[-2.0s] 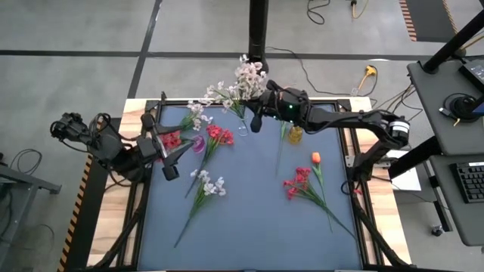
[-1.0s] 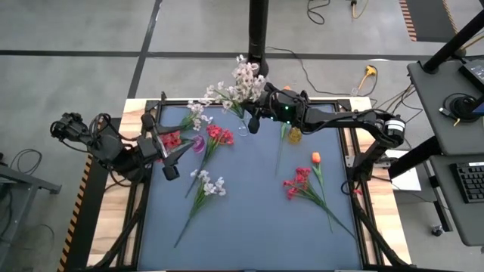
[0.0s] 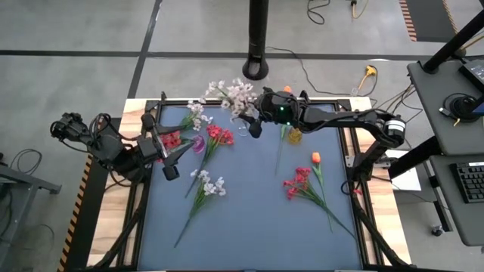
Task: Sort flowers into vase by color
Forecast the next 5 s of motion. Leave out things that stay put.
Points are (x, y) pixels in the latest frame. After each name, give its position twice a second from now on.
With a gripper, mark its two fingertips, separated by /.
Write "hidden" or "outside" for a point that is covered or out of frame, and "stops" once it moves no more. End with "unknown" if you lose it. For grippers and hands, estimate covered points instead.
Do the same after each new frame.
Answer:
orange tulip: (321, 183) (321, 183) (321, 183) (321, 183) (321, 183) (321, 183) (321, 183) (320, 183) (319, 183) (317, 183) (313, 174)
robot's left gripper: (187, 127)/(194, 142) (187, 127)/(194, 142) (189, 129)/(195, 144) (203, 143)/(208, 158) (217, 167)/(222, 182) (220, 179)/(223, 194) (217, 179)/(221, 193) (218, 174)/(221, 188) (219, 170)/(223, 183) (219, 163)/(223, 176) (219, 163)/(223, 176)
robot's right gripper: (239, 114)/(244, 104) (243, 117)/(248, 104) (247, 127)/(251, 114) (262, 148)/(265, 135) (283, 170)/(285, 157) (308, 186)/(315, 174) (317, 197)/(325, 185) (317, 180)/(326, 173) (315, 177)/(324, 172) (316, 175)/(317, 175) (311, 170)/(311, 169)

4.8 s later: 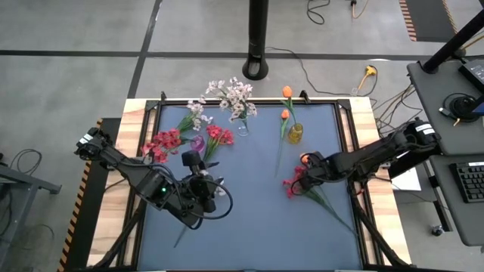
orange tulip: (316, 182) (309, 162) (296, 147) (300, 125) (313, 108) (317, 97) (314, 97) (310, 98) (306, 99) (302, 101) (302, 102)
robot's right gripper: (313, 174)/(313, 174) (306, 154)/(306, 154) (287, 138)/(287, 138) (299, 118)/(299, 118) (313, 101)/(314, 101) (318, 89)/(318, 89) (314, 91)/(314, 90) (308, 93)/(308, 93) (304, 95)/(304, 95) (302, 97)/(302, 97) (301, 98)/(302, 97)

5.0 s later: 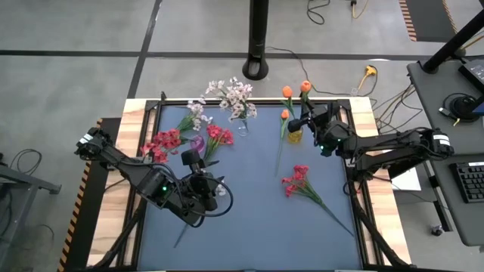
white flower bunch: (203, 197) (203, 197) (203, 197) (203, 197) (203, 197) (203, 197) (203, 197) (203, 198) (203, 198) (212, 200) (230, 198)
robot's left gripper: (219, 161)/(223, 175) (219, 162)/(223, 175) (219, 162)/(223, 175) (219, 162)/(224, 175) (216, 181)/(220, 195) (208, 196)/(212, 208) (195, 206)/(201, 217) (188, 211)/(194, 220) (188, 215)/(192, 219) (191, 217)/(191, 217) (209, 211)/(209, 211)
robot's right gripper: (301, 98)/(302, 97) (299, 99)/(305, 97) (300, 99)/(309, 96) (303, 103)/(314, 99) (297, 122)/(307, 116) (280, 163)/(284, 151) stops

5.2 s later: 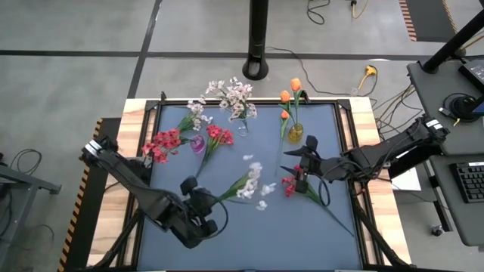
white flower bunch: (241, 187) (260, 193) (271, 193) (271, 186) (268, 183) (266, 177) (264, 150) (261, 123) (257, 108) (251, 105) (248, 105)
robot's left gripper: (217, 200)/(217, 200) (234, 195)/(234, 195) (248, 189)/(248, 189) (248, 181)/(248, 181) (247, 178)/(247, 178) (246, 175)/(247, 179) (226, 162)/(229, 174) (218, 154)/(221, 166) stops
robot's right gripper: (281, 166)/(283, 154) (280, 170)/(283, 159) (267, 184)/(268, 172) (251, 184)/(252, 172) (247, 183)/(248, 176) (248, 179)/(248, 179) (253, 153)/(253, 152) (248, 119)/(249, 119) (245, 108)/(246, 107) stops

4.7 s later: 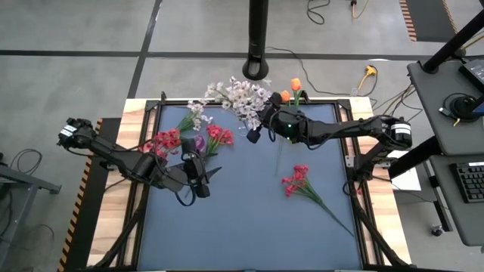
white flower bunch: (249, 104) (248, 105) (247, 106) (246, 109) (247, 117) (248, 114) (248, 111) (247, 110) (246, 110) (244, 108) (243, 105)
robot's right gripper: (244, 107)/(245, 107) (243, 109)/(244, 108) (242, 111)/(242, 110) (241, 114)/(244, 109) (242, 122)/(246, 113) (245, 117)/(245, 116) (246, 111)/(246, 111) (245, 110)/(245, 110) (245, 110)/(245, 109) (243, 112)/(243, 111) (242, 114)/(242, 113)

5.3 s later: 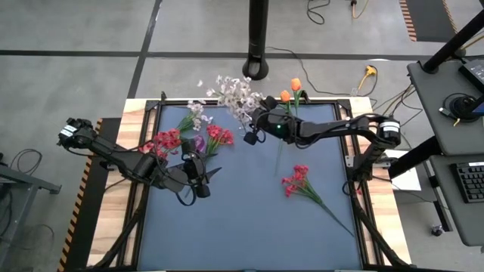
red flower bunch: (213, 147) (213, 147) (213, 147) (213, 147) (213, 147) (213, 147) (213, 147) (213, 147) (223, 155) (235, 167) (239, 173)
robot's left gripper: (218, 155)/(221, 166) (218, 155)/(221, 166) (217, 155)/(221, 166) (217, 155)/(221, 166) (223, 173)/(226, 184) (207, 196)/(211, 205) (197, 197)/(201, 205) (192, 179)/(198, 185) (194, 183)/(197, 186) (196, 191)/(196, 191) (201, 202)/(201, 202)
robot's right gripper: (242, 112)/(243, 111) (243, 117)/(247, 109) (247, 123)/(253, 111) (251, 135)/(257, 122) (264, 156)/(268, 141) (267, 165)/(269, 150) (267, 165)/(269, 150) (267, 165)/(268, 150) (264, 167)/(266, 153) (265, 167)/(266, 153) (268, 167)/(269, 153)

